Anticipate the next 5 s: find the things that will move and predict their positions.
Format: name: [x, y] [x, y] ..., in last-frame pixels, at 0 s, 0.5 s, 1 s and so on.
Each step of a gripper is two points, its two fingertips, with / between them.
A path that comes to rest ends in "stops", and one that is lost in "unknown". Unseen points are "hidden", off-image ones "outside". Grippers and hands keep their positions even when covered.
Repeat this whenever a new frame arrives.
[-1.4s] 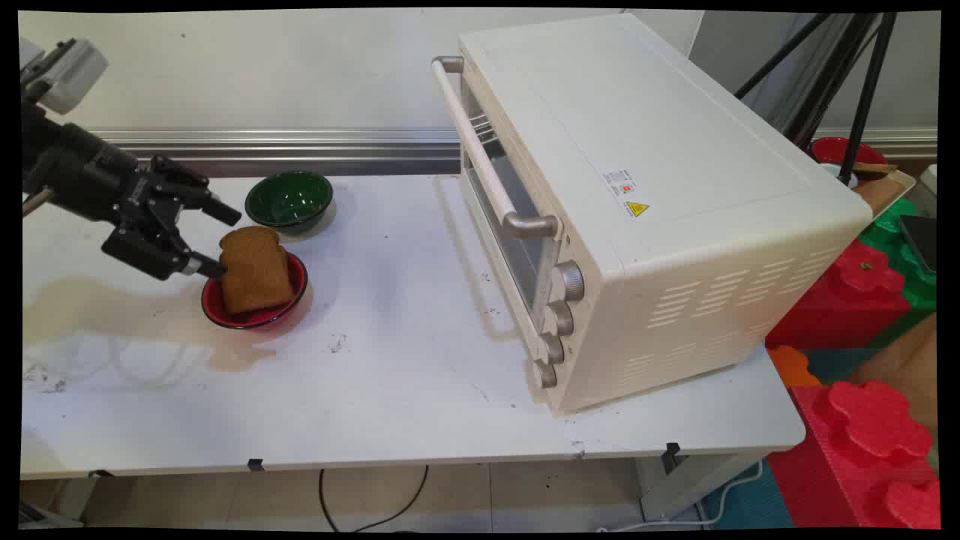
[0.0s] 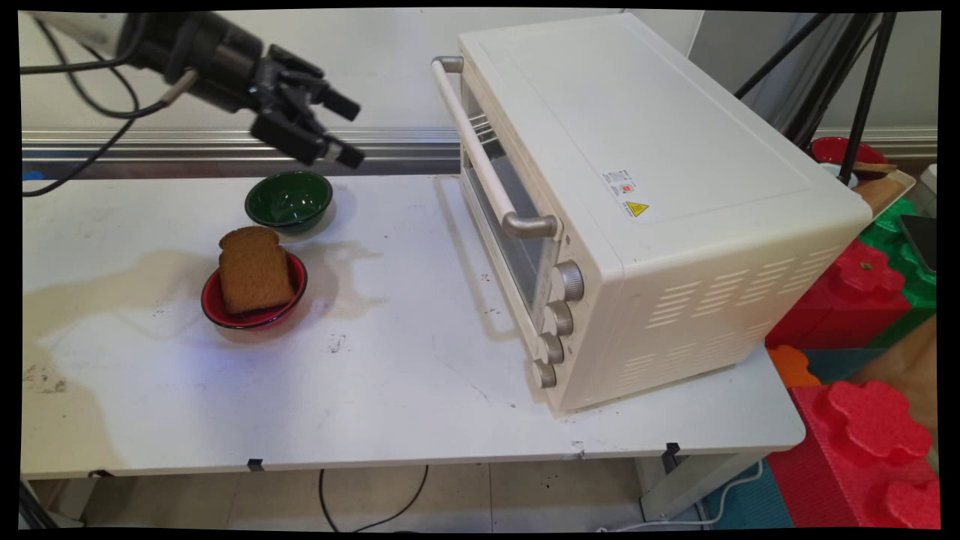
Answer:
glass oven door with handle: [501, 197] [501, 197] [501, 197] [501, 197] [499, 197] [497, 198] [492, 199] [473, 208] [454, 218] [441, 233] [429, 248]
black robot gripper: [357, 112]/[360, 160] [401, 108]/[404, 146] [445, 103]/[449, 132] [486, 100]/[490, 119] [488, 114]/[490, 130] [489, 128]/[489, 142] [486, 142]/[484, 154] [451, 158]/[447, 170] [418, 176]/[412, 188] [393, 203]/[390, 216] [368, 231]/[367, 244]

